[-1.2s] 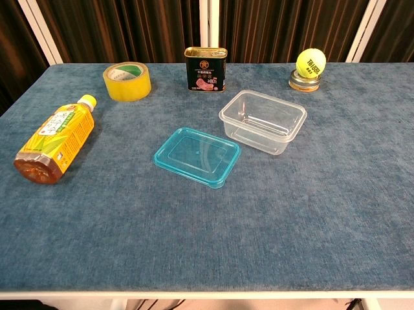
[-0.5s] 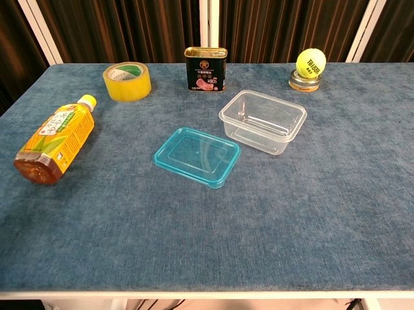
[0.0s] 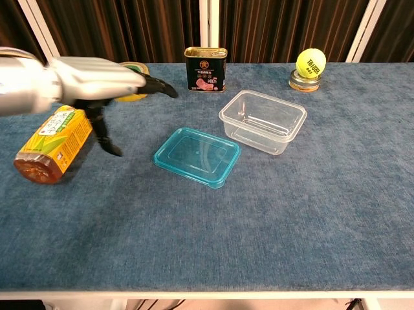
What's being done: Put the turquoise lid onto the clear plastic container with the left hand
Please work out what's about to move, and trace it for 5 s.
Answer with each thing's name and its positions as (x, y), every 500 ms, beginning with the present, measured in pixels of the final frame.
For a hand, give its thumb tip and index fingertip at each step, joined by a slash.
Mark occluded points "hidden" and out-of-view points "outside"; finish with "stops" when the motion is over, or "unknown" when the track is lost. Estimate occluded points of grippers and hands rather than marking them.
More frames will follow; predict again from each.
turquoise plastic lid: (197, 156) (197, 156) (197, 155) (191, 149) (200, 124) (251, 101) (264, 112) stops
left robot hand: (120, 154)/(177, 96) (160, 170)/(209, 122) (173, 175)/(217, 133) (173, 171)/(214, 129) (180, 148)/(223, 102) (231, 123)/(273, 79) (246, 132)/(286, 94) stops

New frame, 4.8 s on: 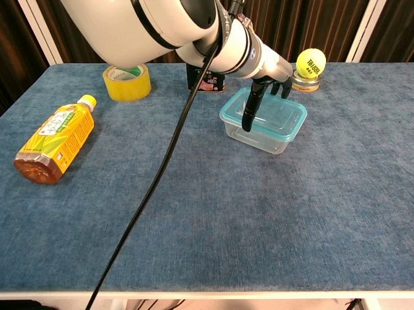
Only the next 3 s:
left robot hand: (247, 130)/(284, 98) (244, 131)/(284, 92) (232, 129)/(269, 93) (226, 137)/(261, 101) (224, 136)/(263, 97) (199, 153)/(240, 114) (205, 153)/(245, 112)

